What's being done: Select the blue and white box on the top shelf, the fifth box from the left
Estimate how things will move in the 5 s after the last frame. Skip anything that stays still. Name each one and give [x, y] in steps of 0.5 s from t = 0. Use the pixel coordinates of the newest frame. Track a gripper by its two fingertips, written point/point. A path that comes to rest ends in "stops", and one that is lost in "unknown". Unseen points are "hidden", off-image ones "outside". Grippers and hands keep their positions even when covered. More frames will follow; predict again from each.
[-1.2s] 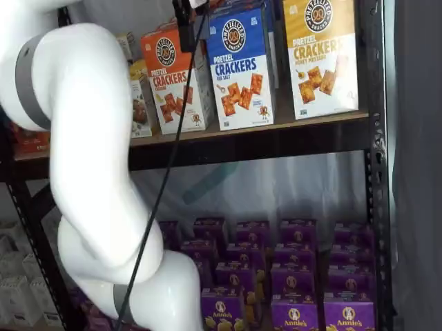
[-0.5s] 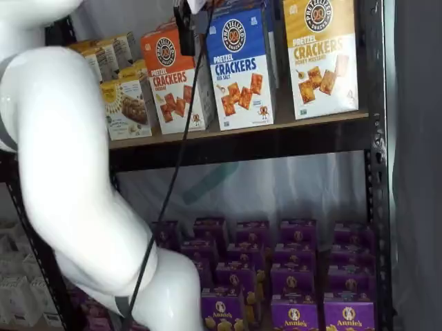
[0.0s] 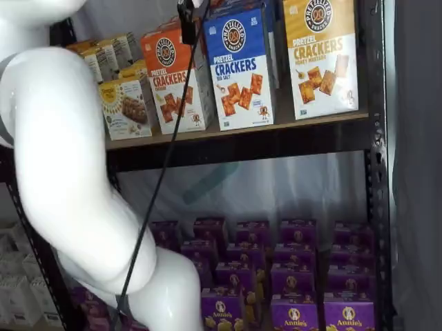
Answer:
robot gripper: [189, 44]/[204, 33] [203, 35]/[216, 25] [215, 29]/[225, 20] [219, 34]/[229, 24] [219, 36]/[229, 26] [219, 32]/[229, 23] [222, 35]/[232, 25] [226, 39]/[234, 28] [228, 40]/[236, 30] stops

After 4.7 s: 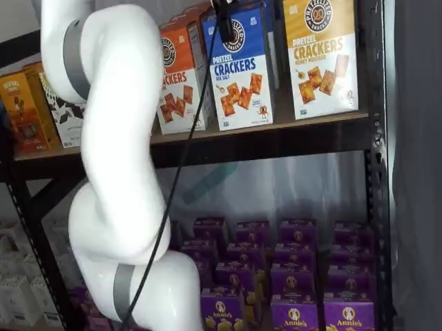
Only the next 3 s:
blue and white pretzel cracker box: [240, 67] [240, 67] [240, 67] [239, 67] [235, 65] [226, 67] [214, 77]
robot gripper: [227, 42]/[236, 32] [229, 42]/[236, 32] [229, 42]/[235, 34] [228, 41]/[233, 36] [225, 38]/[231, 33] [215, 39]/[221, 34] [202, 49]/[209, 43]

